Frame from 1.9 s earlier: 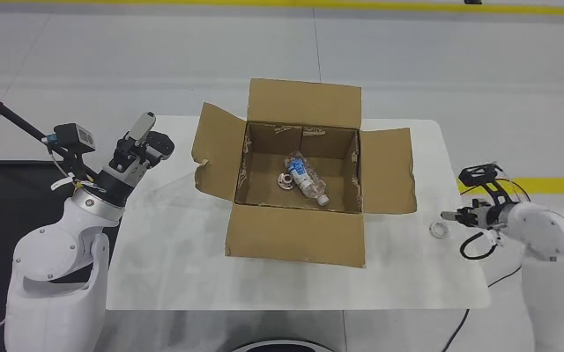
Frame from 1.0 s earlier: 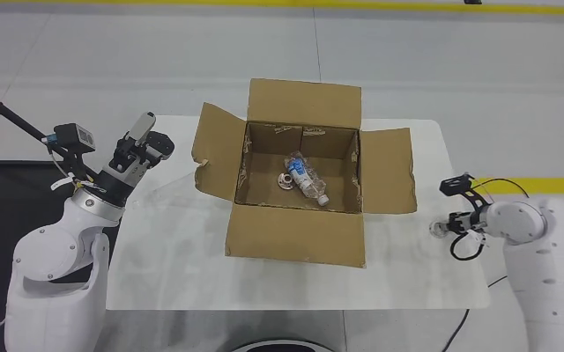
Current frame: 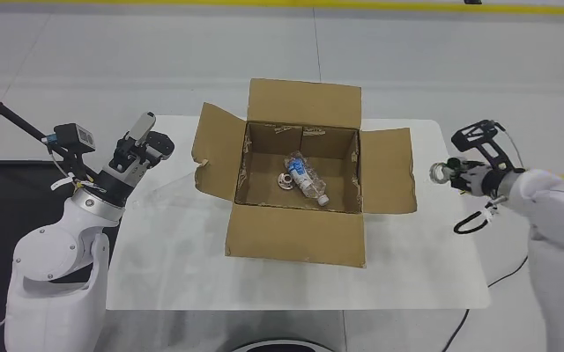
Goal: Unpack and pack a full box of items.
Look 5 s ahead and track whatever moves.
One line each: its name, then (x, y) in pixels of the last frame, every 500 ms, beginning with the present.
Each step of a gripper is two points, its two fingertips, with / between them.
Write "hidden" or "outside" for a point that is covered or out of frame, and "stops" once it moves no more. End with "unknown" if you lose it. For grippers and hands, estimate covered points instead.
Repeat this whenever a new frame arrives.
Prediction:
small metal ring: (440, 173) (367, 159) (335, 158) (328, 167) stops
robot's left gripper: (164, 139)/(148, 115) (164, 139)/(148, 115) (157, 138)/(137, 113) (147, 146)/(129, 120) (164, 157)/(158, 129) (192, 157)/(198, 133) (218, 159)/(232, 141) (242, 168)/(264, 153) (254, 175)/(280, 161) stops
robot's right gripper: (443, 168)/(444, 168) (373, 138)/(374, 137) (326, 155)/(326, 154) (329, 162)/(329, 161) (320, 172)/(333, 154) (308, 180)/(344, 140) (360, 178)/(401, 141) (402, 176)/(427, 149) (407, 166)/(427, 158) (391, 170)/(400, 165) (375, 172)/(372, 159)

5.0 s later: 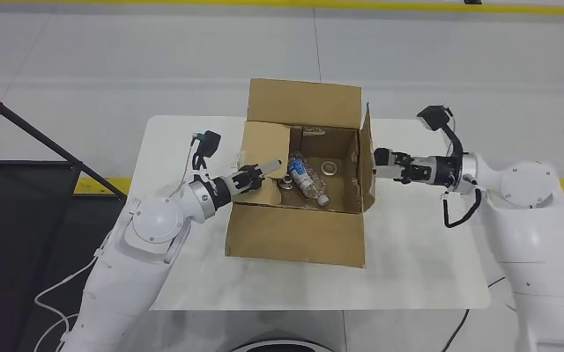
brown cardboard box: (300, 173) (300, 173) (300, 173) (300, 173) (300, 173) (300, 166) (301, 162) (301, 160) (300, 170) stops
robot's left gripper: (254, 176)/(279, 161) (254, 176)/(279, 161) (248, 171)/(269, 154) (221, 196)/(228, 175) (233, 227)/(252, 215) (240, 222)/(251, 209) (245, 205)/(248, 187) (237, 175)/(239, 148) (235, 166)/(245, 138) (239, 163)/(252, 135) (242, 160)/(258, 135)
robot's right gripper: (375, 172)/(372, 159) (341, 187)/(345, 166) (332, 190)/(340, 166) (344, 186)/(348, 155) (353, 157)/(362, 135) (366, 97)/(372, 104) (355, 91)/(368, 108) (353, 89)/(359, 109) (375, 85)/(359, 106) (369, 114)/(353, 137) (355, 133)/(347, 157)

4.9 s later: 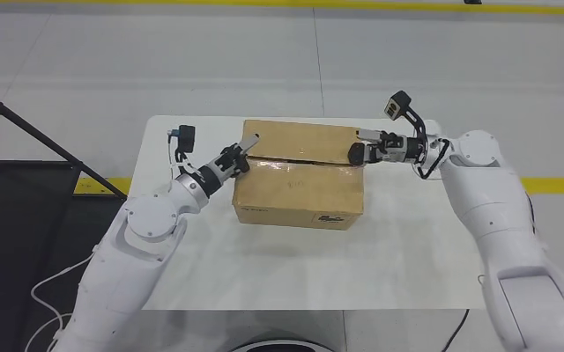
clear packing tape strip: (190, 179) (190, 179) (190, 179) (190, 179) (191, 178) (194, 168) (198, 152) (203, 136) (215, 131) (236, 129) (261, 134)
robot's left gripper: (241, 161)/(256, 135) (239, 155)/(251, 129) (202, 147)/(195, 115) (208, 163)/(198, 133) (218, 189)/(211, 157) (215, 169)/(196, 135) (195, 141)/(166, 113) (199, 130)/(170, 102) (213, 125)/(187, 97) (233, 119)/(215, 89) (263, 119)/(256, 88)
robot's right gripper: (358, 131)/(349, 155) (351, 137)/(344, 162) (350, 140)/(343, 165) (350, 140)/(343, 165) (350, 140)/(343, 165) (350, 140)/(343, 165) (348, 140)/(341, 165) (357, 137)/(344, 159) (387, 137)/(359, 154) (410, 143)/(374, 157) (422, 148)/(383, 161)

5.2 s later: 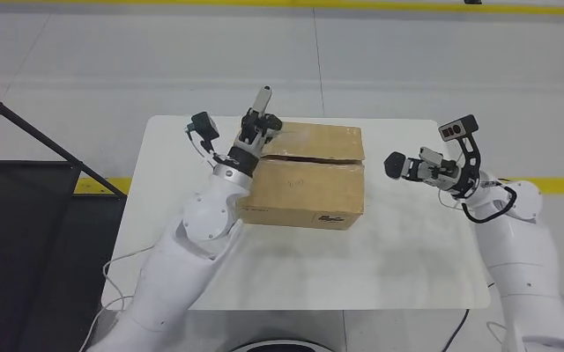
clear packing tape strip: (271, 136) (285, 141) (292, 146) (297, 151) (299, 156) (300, 161) (301, 163) (302, 165) stops
robot's left gripper: (270, 119)/(266, 88) (284, 119)/(283, 87) (297, 117)/(300, 84) (309, 114)/(317, 82) (320, 116)/(331, 86) (354, 130)/(382, 109) (358, 127)/(387, 109) (315, 109)/(324, 87) (270, 112)/(260, 87) (272, 121)/(266, 97) (272, 121)/(265, 97)
robot's right gripper: (424, 150)/(384, 162) (429, 153)/(389, 165) (434, 155)/(393, 167) (406, 175)/(366, 180) (371, 171)/(349, 174) (376, 167)/(354, 176) (383, 165)/(360, 178) (378, 162)/(364, 176) (368, 167)/(363, 174) (389, 165)/(377, 183) (372, 183)/(367, 194)

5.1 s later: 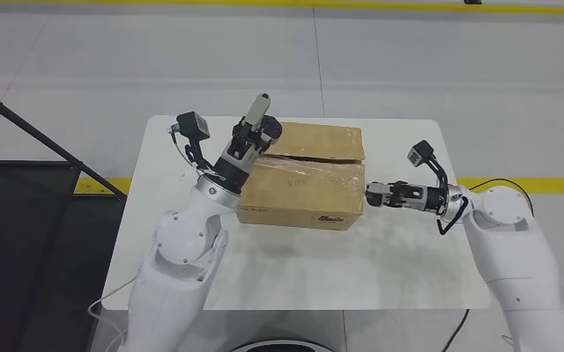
robot's left gripper: (270, 121)/(263, 97) (268, 122)/(260, 97) (267, 130)/(256, 99) (271, 140)/(268, 107) (273, 146)/(275, 112) (276, 149)/(279, 114) (278, 148)/(280, 114) (284, 148)/(287, 113) (296, 150)/(305, 117) (308, 153)/(322, 121) (322, 155)/(340, 124)
robot's right gripper: (367, 185)/(365, 192) (370, 180)/(370, 180) (374, 164)/(374, 164) (372, 159)/(372, 159) (370, 160)/(370, 161) (371, 153)/(372, 164) (384, 136)/(378, 147) (334, 152)/(338, 159) (331, 160)/(332, 161) (344, 161)/(344, 161) (360, 161)/(360, 161)

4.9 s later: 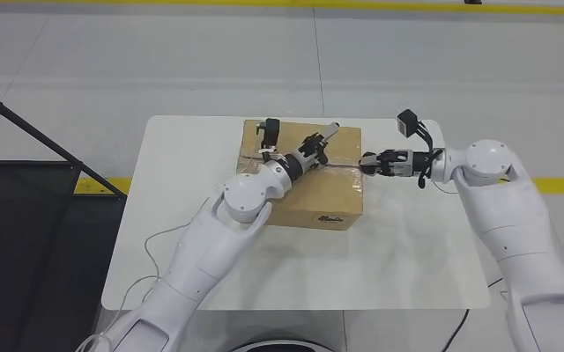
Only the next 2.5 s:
robot's left gripper: (319, 155)/(337, 123) (332, 155)/(354, 125) (339, 155)/(362, 125) (335, 145)/(356, 115) (282, 123)/(287, 92) (194, 131)/(184, 98)
robot's right gripper: (358, 161)/(358, 161) (363, 165)/(363, 165) (360, 166)/(360, 166) (380, 154)/(380, 155) (419, 138)/(403, 156) (423, 137)/(404, 158)

